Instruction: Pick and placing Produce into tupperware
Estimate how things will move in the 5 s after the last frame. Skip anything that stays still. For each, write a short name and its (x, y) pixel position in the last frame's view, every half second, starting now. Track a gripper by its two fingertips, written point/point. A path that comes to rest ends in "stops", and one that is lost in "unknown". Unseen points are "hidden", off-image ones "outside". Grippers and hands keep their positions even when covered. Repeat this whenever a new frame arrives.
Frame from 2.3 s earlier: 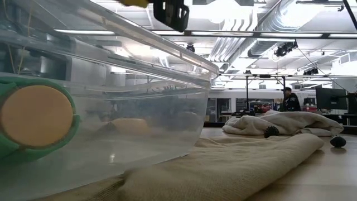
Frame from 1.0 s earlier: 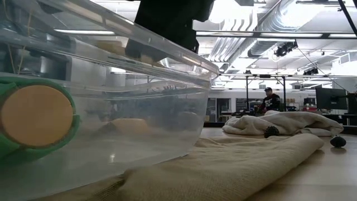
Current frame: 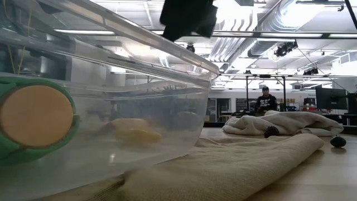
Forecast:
robot's right gripper: (166, 25)/(168, 38) (200, 27)/(201, 35) (227, 15)/(228, 22) outside outside (282, 15)/(286, 25) (246, 26)/(251, 35) (235, 43)/(241, 51) (231, 40)/(237, 50) (201, 7)/(220, 46) (189, 15)/(212, 55)

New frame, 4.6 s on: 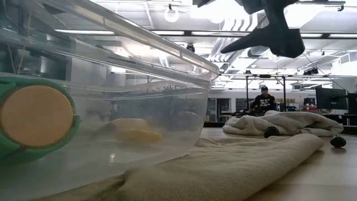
robot's right gripper: (197, 9)/(219, 52) (188, 17)/(210, 56) (180, 19)/(200, 56) (178, 19)/(198, 55) (177, 15)/(198, 56) (181, 24)/(205, 62) (179, 10)/(202, 55) (170, 8)/(197, 58) (158, 58)/(197, 82) (177, 68)/(215, 84) (190, 87)/(225, 92)

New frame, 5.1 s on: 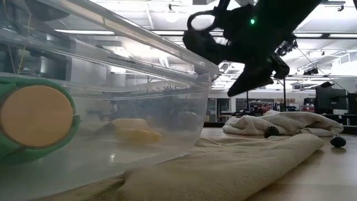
robot's right gripper: (192, 93)/(227, 96) (195, 111)/(232, 114) (188, 110)/(226, 114) (180, 93)/(215, 97) (180, 86)/(214, 90) (182, 103)/(215, 106) (171, 112)/(204, 114) (170, 111)/(202, 114) (172, 113)/(205, 118) (171, 115)/(205, 120) (171, 119)/(204, 124)

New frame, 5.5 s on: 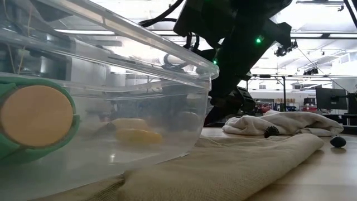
robot's right gripper: (169, 117)/(202, 123) (168, 118)/(201, 124) (169, 120)/(201, 125) (171, 122)/(202, 126) (171, 123)/(202, 125) (171, 123)/(202, 125) (171, 122)/(202, 125) (171, 122)/(201, 125) (170, 124)/(201, 127) (169, 123)/(199, 126) (169, 127)/(199, 131)

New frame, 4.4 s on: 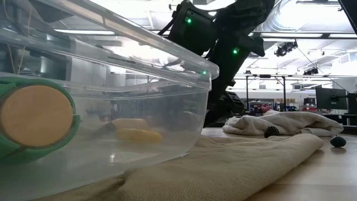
brown potato: (184, 121) (184, 121) (184, 121) (184, 121) (184, 121) (184, 121) (184, 121) (183, 121) (182, 120) (171, 111) (159, 94)
robot's right gripper: (169, 123)/(200, 126) (168, 126)/(199, 130) (169, 127)/(199, 130) (169, 127)/(199, 130) (170, 127)/(198, 130) (169, 127)/(197, 130) (169, 126)/(196, 130) (170, 126)/(195, 129) (166, 125)/(191, 129) (154, 114)/(181, 121) (139, 94)/(165, 104)

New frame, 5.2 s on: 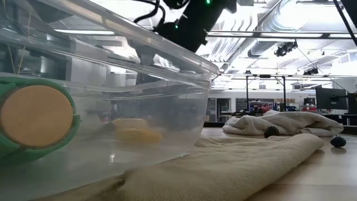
brown potato: (155, 85) (167, 60) (192, 34) (215, 7) hidden (67, 0) (81, 5) (95, 13) (91, 22) (87, 21) (84, 20)
robot's left gripper: outside outside outside (38, 8)/outside (85, 1)/outside (98, 0)/outside outside (82, 6)/outside stops
robot's right gripper: (138, 87)/(165, 97) (147, 68)/(173, 76) (171, 47)/(197, 54) (199, 5)/(224, 22) outside outside outside/(132, 22) outside/(119, 51) (43, 2)/(117, 59) outside/(107, 53) outside/(108, 54)

